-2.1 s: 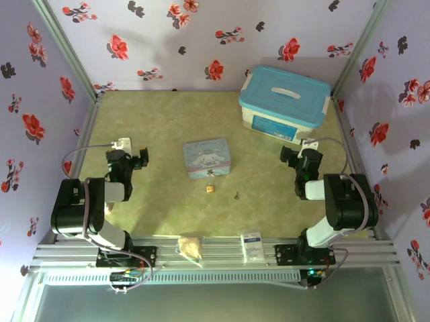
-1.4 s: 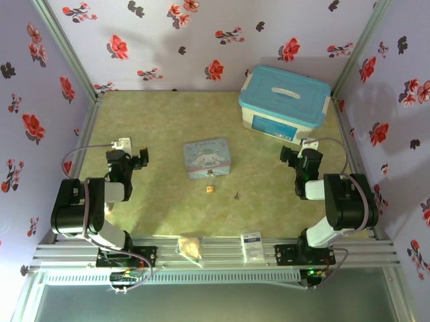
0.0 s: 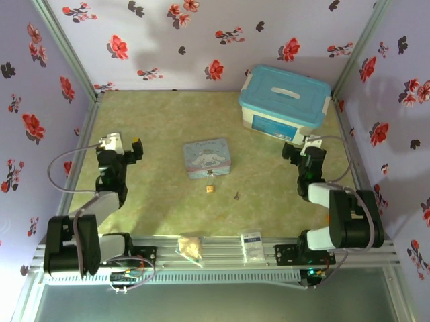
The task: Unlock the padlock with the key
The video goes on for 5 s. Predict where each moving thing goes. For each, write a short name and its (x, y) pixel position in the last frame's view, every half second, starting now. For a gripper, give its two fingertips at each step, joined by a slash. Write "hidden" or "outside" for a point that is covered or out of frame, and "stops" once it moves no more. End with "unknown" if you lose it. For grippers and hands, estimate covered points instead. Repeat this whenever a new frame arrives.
robot's left gripper: (110, 142)/(134, 139) (121, 142)/(140, 133) (158, 146)/(177, 143) (186, 163)/(205, 163) (190, 170)/(209, 169) (190, 170)/(208, 168) (190, 171)/(209, 168) (193, 172)/(211, 169) (202, 173)/(219, 172) (211, 174)/(220, 163) (220, 175)/(221, 159)
robot's right gripper: (291, 143)/(314, 148) (294, 134)/(317, 141) (271, 149)/(289, 156) (242, 180)/(256, 181) (232, 195)/(243, 194) (234, 196)/(241, 195) (237, 196)/(239, 196) (241, 199)/(241, 199) (241, 193)/(241, 193) (229, 173)/(229, 173) (215, 166)/(215, 166)

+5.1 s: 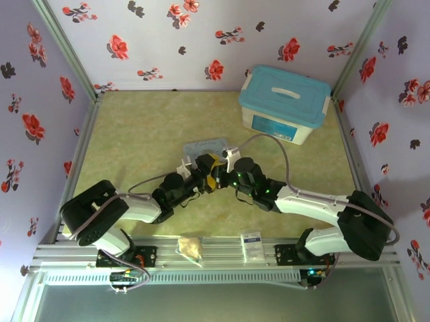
robot's left gripper: (219, 174)/(219, 158) (217, 174)/(216, 161) (217, 172)/(216, 163) (216, 170)/(215, 166) (213, 170)/(213, 168) (214, 168)/(214, 168) (215, 156)/(215, 156) (217, 170)/(217, 170) (219, 168)/(219, 168) stops
robot's right gripper: (212, 166)/(212, 166) (213, 171)/(213, 171) (215, 171)/(215, 171) (216, 170)/(216, 170) (217, 170)/(217, 170) (219, 172)/(221, 171) (232, 161)/(244, 155) (218, 178)/(224, 168) (213, 180)/(216, 173) (215, 180)/(219, 172) (216, 178)/(218, 173)

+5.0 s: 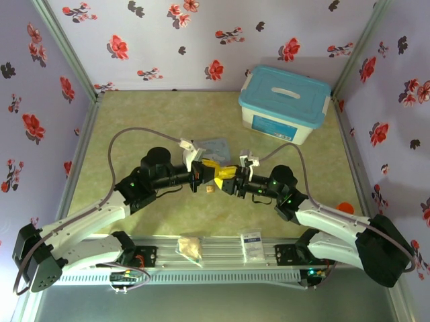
small metal key: hidden hidden hidden (223, 178) (229, 179) (225, 182) (222, 184) (219, 182) (218, 174) (217, 159) (217, 159)
robot's left gripper: (220, 167)/(220, 167) (221, 167)/(221, 167) (212, 156)/(223, 168) (192, 159)/(210, 166) (193, 174)/(209, 178) (195, 176)/(211, 180) (213, 173)/(224, 177) (220, 173)/(221, 174) (217, 165)/(217, 165) (215, 154)/(215, 154) (215, 153)/(215, 153)
robot's right gripper: (216, 178)/(218, 173) (216, 176)/(216, 176) (218, 176)/(218, 176) (228, 176)/(228, 176) (232, 181)/(232, 181) (230, 186)/(230, 186) (222, 186)/(222, 186) (219, 183)/(219, 183) (222, 175)/(229, 173) (220, 163)/(223, 162) (217, 162)/(218, 161)

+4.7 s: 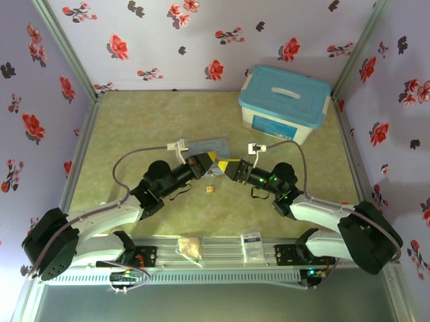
small metal key: (217, 159) (216, 158) (216, 158) (216, 159) (225, 164) (237, 171) (240, 175) (241, 177) (241, 178) (236, 182) (229, 186)
robot's left gripper: (215, 154)/(215, 154) (215, 153)/(215, 153) (215, 153)/(215, 153) (213, 154)/(215, 153) (193, 163)/(206, 161) (197, 184)/(214, 184) (204, 184)/(217, 185) (208, 185)/(215, 185) (211, 185)/(218, 185) (210, 183)/(212, 183) (211, 182)/(212, 181)
robot's right gripper: (220, 163)/(222, 162) (217, 161)/(218, 160) (217, 160)/(217, 160) (217, 160)/(217, 160) (227, 164)/(227, 164) (240, 171)/(240, 171) (244, 175)/(244, 175) (245, 178)/(245, 178) (245, 179)/(245, 179) (242, 185)/(242, 185) (229, 187)/(229, 187)

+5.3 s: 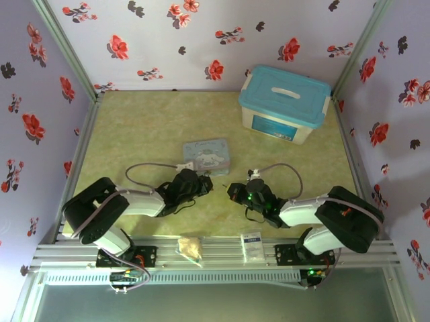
small metal key: (226, 187) (221, 188) (216, 191) (215, 191) (213, 189) (213, 187) (214, 186) (216, 185) stops
brass padlock: (210, 185) (210, 184) (210, 184) (209, 183) (209, 182) (209, 180) (210, 179) stops
robot's right gripper: (229, 187)/(229, 187) (225, 189)/(225, 189) (220, 191)/(220, 191) (217, 192)/(217, 192) (216, 190)/(216, 190) (216, 188)/(216, 188) (218, 186)/(218, 186) stops

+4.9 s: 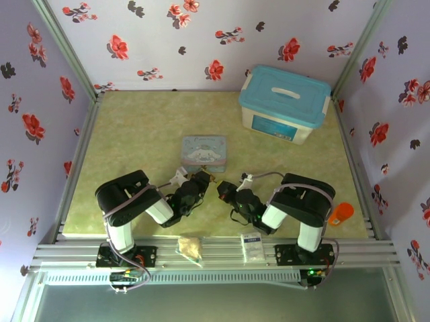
small metal key: (216, 182) (216, 182) (215, 184) (218, 181) (220, 185) (222, 189) (221, 192) (219, 195) stops
brass padlock: (210, 176) (210, 177) (210, 178) (215, 174) (215, 180) (215, 186) stops
small cartoon tin box: (204, 154) (204, 154) (204, 154) (208, 154) (209, 157) stops
robot's left gripper: (209, 175)/(210, 173) (208, 175)/(209, 173) (209, 176)/(209, 174) (215, 173)/(215, 172) (218, 178)/(219, 177) (215, 182)/(216, 181) stops
robot's right gripper: (219, 182)/(219, 182) (217, 182)/(217, 182) (217, 185)/(217, 185) (213, 185)/(213, 185) (218, 190)/(218, 190) (225, 191)/(225, 191) (224, 191)/(224, 191) (223, 199)/(223, 199) (220, 197)/(220, 197) (219, 196)/(219, 196) (219, 194)/(219, 194)

